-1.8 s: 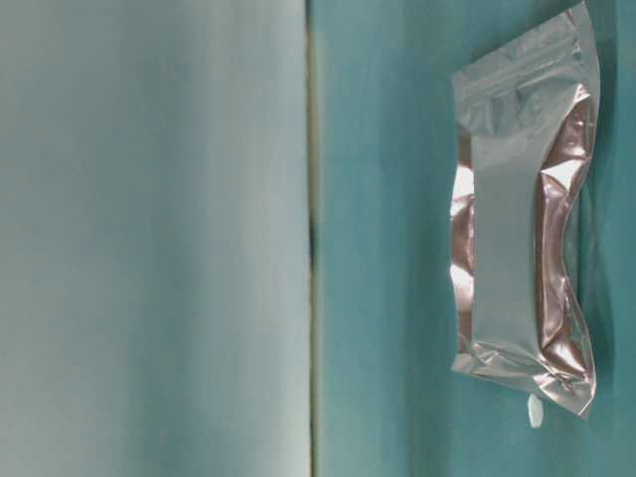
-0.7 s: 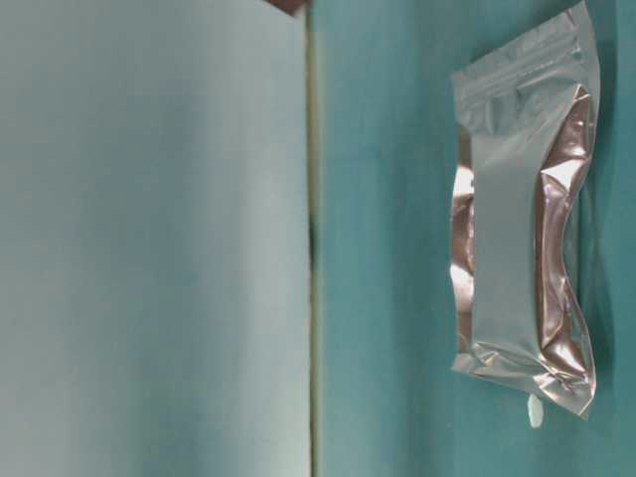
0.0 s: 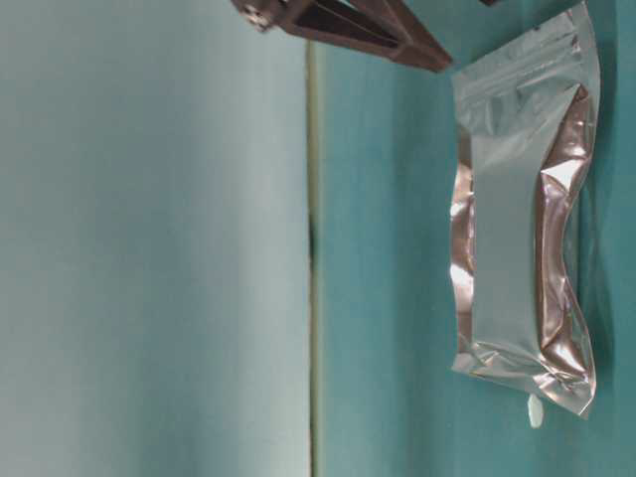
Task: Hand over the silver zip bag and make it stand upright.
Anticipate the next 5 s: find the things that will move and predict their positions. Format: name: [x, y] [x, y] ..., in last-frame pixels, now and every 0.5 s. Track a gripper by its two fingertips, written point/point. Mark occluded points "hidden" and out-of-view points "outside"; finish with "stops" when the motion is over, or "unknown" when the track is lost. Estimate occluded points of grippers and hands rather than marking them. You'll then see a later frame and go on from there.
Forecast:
silver zip bag: [521, 221] [521, 223] [522, 226] [512, 222] [484, 208] [382, 161] [320, 126] [325, 146] [336, 187] [331, 195] [348, 203]
left gripper: [446, 66]/[491, 1] [470, 86]/[502, 33] [493, 106]/[514, 64] [486, 115]/[497, 87] [429, 108]/[435, 96] [291, 110]/[293, 104] [209, 114]/[209, 108] [211, 144]/[212, 137] [224, 192]/[228, 185] [231, 206]/[236, 198] [246, 221]/[250, 213]

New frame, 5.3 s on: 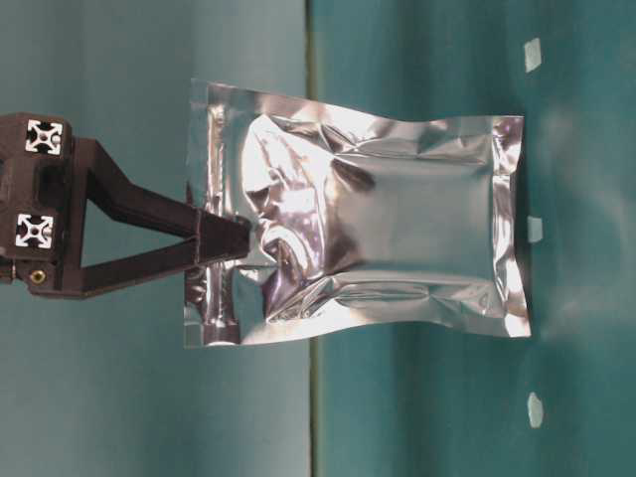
left gripper: [248, 241]/[251, 233] [254, 244]/[254, 237] [253, 249]/[253, 242] [256, 250]/[256, 244] [258, 250]/[258, 245] [258, 253]/[258, 247] [257, 253]/[257, 248] [259, 253]/[255, 248] [241, 254]/[226, 248] [142, 175]/[145, 167] [88, 80]/[95, 71]
right gripper: outside outside [357, 428]/[337, 405] [405, 343]/[380, 335] [432, 258]/[409, 261] [446, 202]/[430, 212] [449, 201]/[440, 207] [451, 201]/[443, 207] stops

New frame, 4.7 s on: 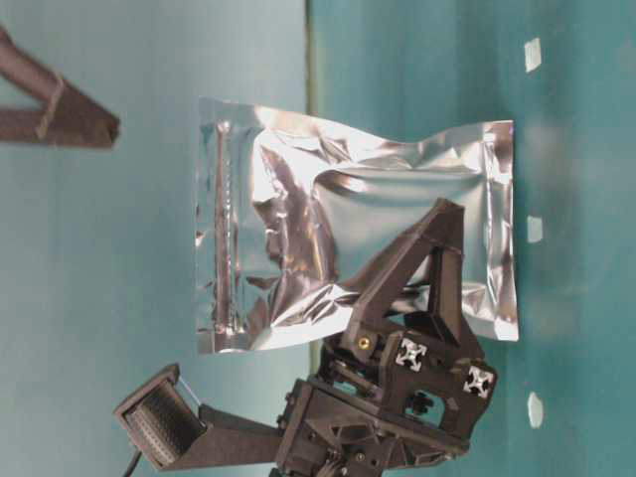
left gripper: [112, 136]/[118, 125] [73, 46]/[81, 38] outside outside outside outside outside outside outside outside outside

